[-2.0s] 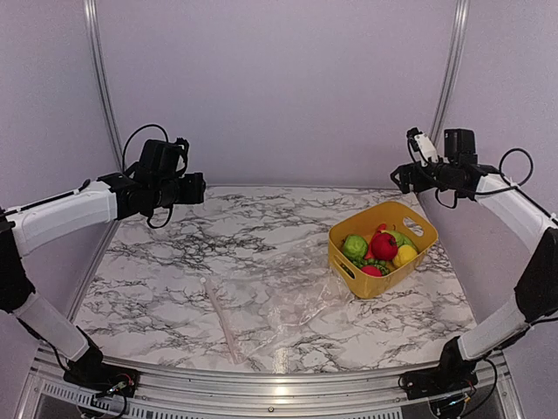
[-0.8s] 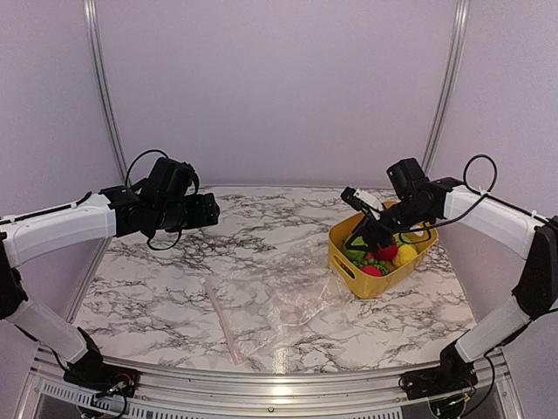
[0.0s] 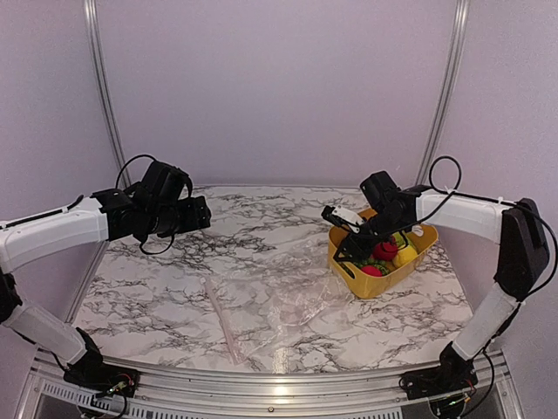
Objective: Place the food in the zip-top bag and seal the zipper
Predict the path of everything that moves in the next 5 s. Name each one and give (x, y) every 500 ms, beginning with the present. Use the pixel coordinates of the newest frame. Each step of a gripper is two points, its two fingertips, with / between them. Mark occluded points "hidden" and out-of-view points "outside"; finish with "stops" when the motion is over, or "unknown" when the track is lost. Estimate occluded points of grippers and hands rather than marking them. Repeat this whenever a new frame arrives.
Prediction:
clear zip-top bag: (272, 301) (272, 301) (274, 312) (274, 312) (274, 312) (274, 312) (274, 312) (273, 313) (266, 300) (248, 264) (212, 232)
yellow plastic basket: (382, 249) (373, 243) (373, 248) (373, 247) (373, 247) (373, 247) (373, 247) (370, 247) stops
red tomato: (384, 246) (376, 240) (372, 244) (371, 243) (371, 243) (371, 243) (371, 243) (368, 243) (364, 243) stops
green pear: (391, 239) (376, 231) (369, 233) (364, 232) (364, 232) (364, 232) (363, 232) (359, 232) (352, 233) stops
green apple: (355, 247) (350, 245) (350, 258) (349, 260) (349, 260) (349, 260) (348, 260) (347, 261) stops
yellow fruit: (405, 257) (397, 244) (389, 241) (384, 239) (384, 239) (384, 239) (384, 239) (381, 239) (375, 237) stops
robot's left gripper: (181, 222)/(210, 214) (180, 227)/(209, 220) (181, 235)/(210, 229) (175, 249)/(204, 246) (177, 267)/(200, 265) (190, 293)/(205, 289) (194, 302)/(207, 298) (200, 303)/(212, 300) (209, 293)/(212, 292) (193, 233)/(193, 233) (161, 212)/(161, 211)
robot's right gripper: (335, 259)/(341, 250) (343, 258)/(344, 256) (362, 277)/(362, 277) (365, 280)/(365, 280) (364, 267)/(363, 246) (347, 238)/(359, 227) (335, 233)/(347, 228) (322, 242)/(330, 236) (331, 222)/(341, 210) (289, 177)/(298, 162) (233, 198)/(239, 185)

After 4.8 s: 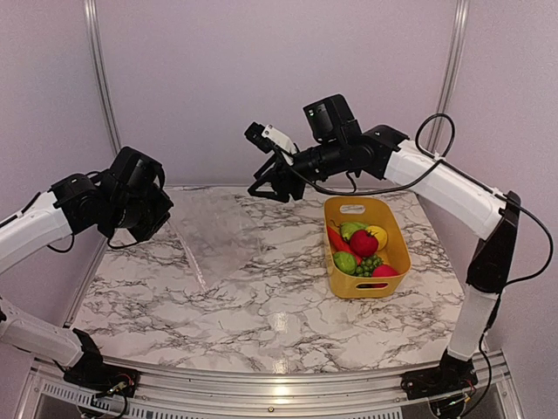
clear zip-top bag: (214, 236) (209, 227) (218, 227) (215, 221) (214, 216) (214, 206) (213, 207) (212, 211) (213, 221) (219, 207) (223, 194)
robot's left gripper: (167, 214)/(167, 214) (162, 209)/(163, 206) (172, 204)/(173, 201) (176, 199)/(176, 196) (176, 201)/(179, 187) (161, 195)/(167, 180) (195, 201)/(205, 186) (200, 191)/(200, 190) (206, 188)/(207, 186) (194, 203)/(205, 189) (195, 177)/(203, 163)
robot's right gripper: (250, 192)/(256, 179) (206, 204)/(212, 188) (197, 221)/(205, 204) (199, 217)/(208, 203) (208, 210)/(208, 210) (223, 192)/(223, 192) (214, 200)/(214, 200) (217, 200)/(222, 195) (213, 180)/(216, 178) (221, 167)/(221, 167) (216, 166)/(216, 166)

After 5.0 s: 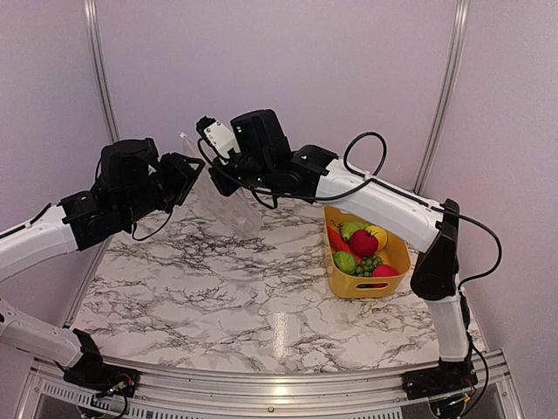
clear zip-top bag: (223, 194) (223, 200) (227, 200) (232, 198) (235, 197) (230, 200) (225, 203) (223, 205) (205, 189) (202, 212) (201, 230)
robot's left gripper: (195, 177)/(203, 163) (204, 175)/(209, 167) (206, 190)/(212, 181) (191, 196)/(194, 192) (207, 179)/(218, 162) (217, 183)/(221, 177) (209, 180)/(210, 180) (205, 181)/(206, 180) (188, 163)/(188, 163) (198, 195)/(199, 195) (219, 211)/(220, 211)
robot's right gripper: (216, 166)/(216, 166) (214, 167)/(214, 167) (220, 166)/(220, 166) (235, 164)/(235, 164) (229, 163)/(229, 163) (228, 164)/(228, 164) (239, 161)/(239, 161) (240, 162)/(241, 161) (256, 155)/(268, 140) (348, 211)/(356, 197) (362, 237)/(374, 222)

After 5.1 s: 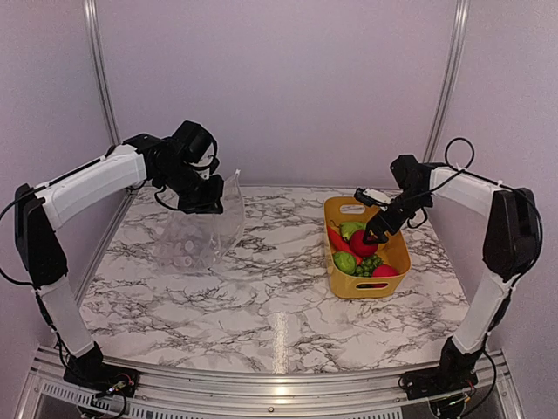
clear zip-top bag: (202, 230) (207, 232) (212, 234) (219, 234) (232, 227) (235, 223) (234, 219) (241, 221) (247, 223) stops
red tomato: (364, 243) (363, 243) (354, 223) (314, 183) (269, 182) (264, 192) (264, 200) (244, 234) (226, 262) stops
robot's left gripper: (221, 212)/(222, 212) (227, 214)/(228, 214) (234, 218)/(235, 218) (242, 214)/(243, 213) (252, 204)/(253, 204) (253, 198)/(254, 198) (259, 185)/(259, 184) (255, 194)/(255, 194) (252, 199)/(252, 199) stops
robot's right gripper: (364, 242)/(377, 227) (360, 248)/(371, 238) (360, 237)/(368, 230) (312, 191)/(318, 175) (263, 192)/(267, 177) (266, 201)/(274, 187) (264, 211)/(274, 195) (279, 194)/(290, 169) (345, 193)/(356, 175) (362, 222)/(368, 206) (360, 236)/(361, 221)

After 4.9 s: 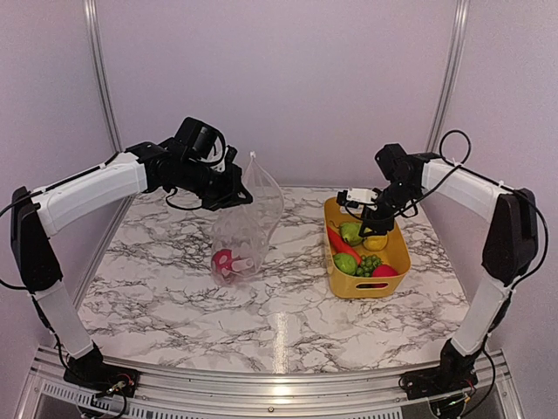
clear zip-top bag: (246, 223) (245, 223) (244, 225) (244, 225) (244, 225) (245, 226) (246, 226) (245, 224) (249, 220) (257, 214) (261, 210)
red tomato: (226, 262) (226, 262) (226, 262) (226, 262) (226, 262) (226, 262) (227, 262) (226, 262) (233, 261) (247, 259) (257, 257)
green pear: (352, 233) (352, 233) (352, 233) (352, 233) (354, 233) (348, 206) (309, 171) (270, 171) (264, 189) (268, 204) (266, 244)
robot's left gripper: (251, 201)/(251, 200) (249, 202)/(249, 202) (246, 205)/(246, 205) (244, 206)/(245, 206) (244, 206)/(245, 206) (244, 207)/(245, 207) (247, 209)/(247, 209) (249, 204)/(249, 203) (251, 192)/(251, 192) (251, 188)/(252, 188) (251, 186)/(251, 186)
robot's right gripper: (361, 235)/(362, 221) (352, 242)/(347, 224) (349, 246)/(341, 228) (344, 242)/(338, 228) (343, 234)/(343, 234) (349, 204)/(349, 204) (299, 145)/(299, 145) (267, 138)/(267, 138) (262, 168)/(262, 168) (263, 173)/(263, 173) (258, 176)/(265, 163)

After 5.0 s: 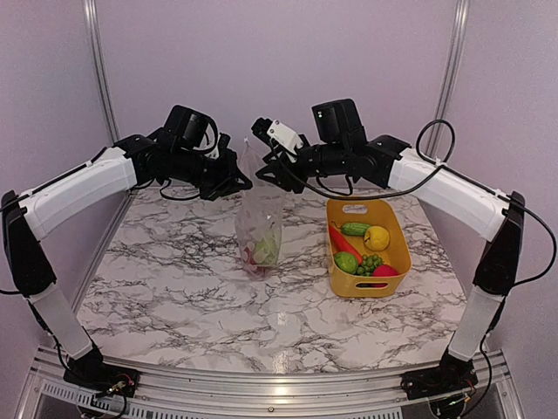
clear zip-top bag: (261, 210) (245, 191) (241, 203) (239, 207) (238, 209) (241, 211) (243, 213) stops
red tomato: (256, 258) (248, 241) (244, 251) (240, 253) stops
green pear: (265, 250) (254, 231) (248, 248) (243, 253) (240, 254) (241, 255) (243, 256) stops
green apple: (345, 263) (345, 263) (345, 263) (345, 263) (345, 263) (345, 263) (345, 262) (345, 261) (345, 260) (346, 256) (344, 216)
robot's left gripper: (251, 186)/(251, 186) (232, 166)/(232, 165) (228, 181)/(228, 181) (228, 182)/(228, 182) (229, 186)/(229, 186) (232, 191)/(232, 191) (232, 193)/(233, 193) stops
robot's right gripper: (258, 175)/(265, 162) (271, 135)/(281, 117) (323, 147)/(334, 132) (343, 199)/(352, 183) (354, 232)/(359, 212) (359, 260)/(355, 234) (350, 272)/(342, 246) (347, 274)/(339, 247) (345, 274)/(340, 251) (349, 268)/(346, 249) (347, 217)/(346, 196)

